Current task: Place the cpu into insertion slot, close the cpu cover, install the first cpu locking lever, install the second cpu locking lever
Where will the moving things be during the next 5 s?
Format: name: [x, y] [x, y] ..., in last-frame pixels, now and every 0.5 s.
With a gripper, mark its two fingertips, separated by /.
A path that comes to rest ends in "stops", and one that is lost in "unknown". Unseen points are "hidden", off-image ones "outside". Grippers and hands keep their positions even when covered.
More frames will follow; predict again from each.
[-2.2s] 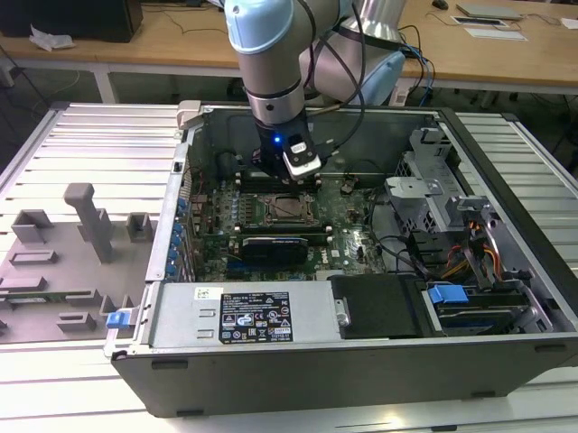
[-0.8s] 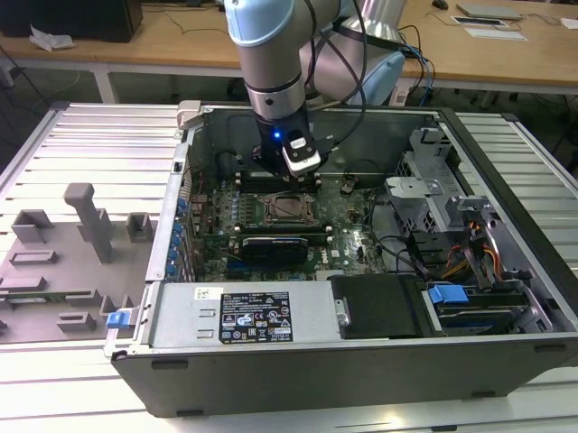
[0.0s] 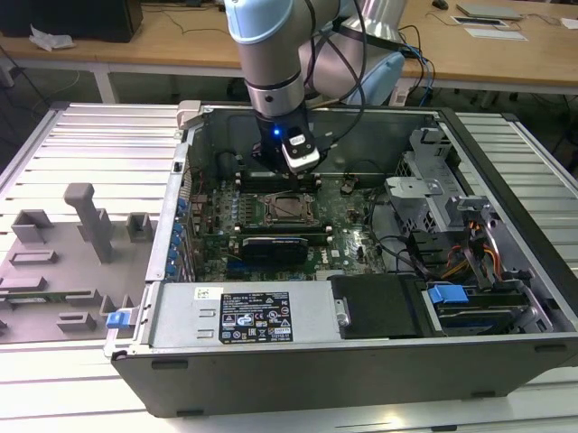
gripper: [297, 187]/[296, 187] [296, 188]/[296, 188] [296, 189]/[295, 189] [296, 191]/[295, 191] [296, 191]/[295, 191] [296, 192]/[295, 192] [296, 191]/[295, 191] [296, 187]/[296, 187] [293, 188]/[293, 188] [288, 191]/[288, 191] [289, 196]/[288, 196]

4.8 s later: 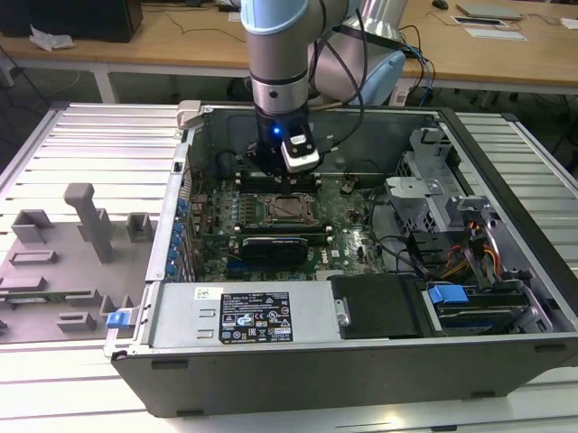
gripper: [288, 193]/[288, 193] [289, 201]/[289, 201] [290, 208]/[290, 208] [290, 209]/[290, 209] [291, 207]/[290, 207] [291, 201]/[291, 201] [292, 196]/[291, 196] stops

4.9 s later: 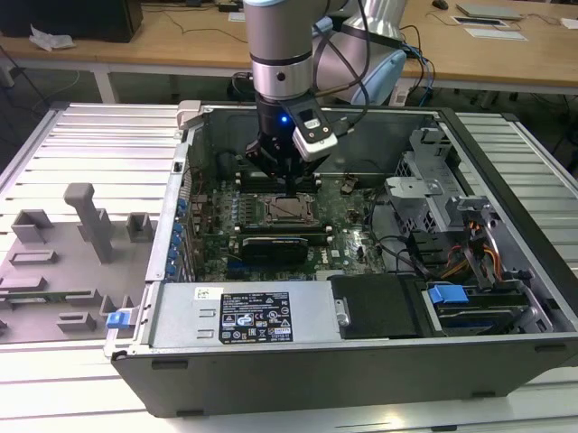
gripper: [292, 194]/[292, 194] [292, 192]/[292, 192] [290, 194]/[289, 194] [290, 200]/[290, 200] [291, 207]/[290, 207] [290, 210]/[290, 210] [289, 212]/[289, 212] [286, 215]/[285, 215] [282, 219]/[281, 219] [278, 220]/[277, 220] [276, 221]/[276, 221]

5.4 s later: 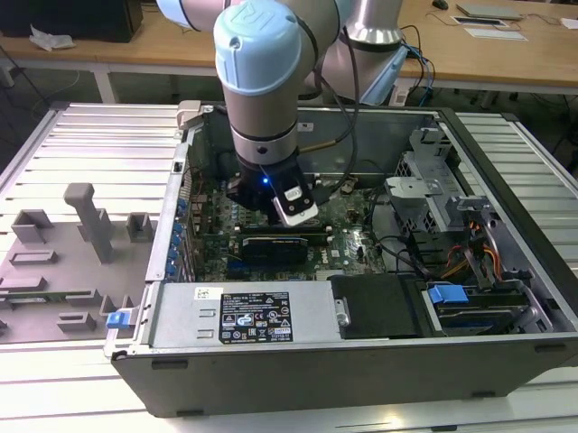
gripper: [274, 222]/[274, 222] [272, 222]/[272, 222] [270, 222]/[269, 222] [268, 223]/[268, 223] [267, 223]/[267, 223] [265, 222]/[264, 222] [262, 220]/[261, 220] [262, 217]/[261, 217] [275, 220]/[275, 220] [285, 216]/[285, 216] [288, 210]/[287, 210]

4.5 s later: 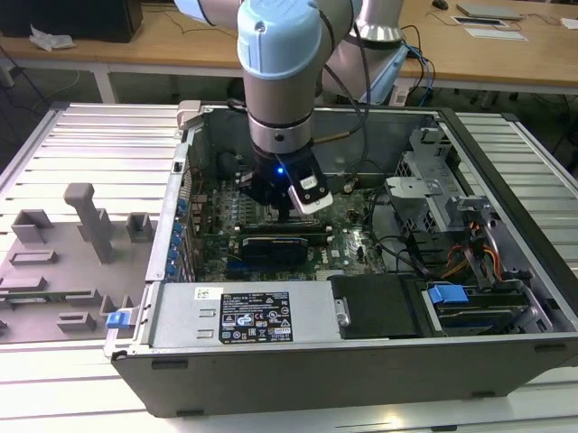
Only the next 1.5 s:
gripper: [285, 216]/[285, 216] [288, 210]/[287, 210] [289, 203]/[288, 203] [289, 202]/[289, 202]

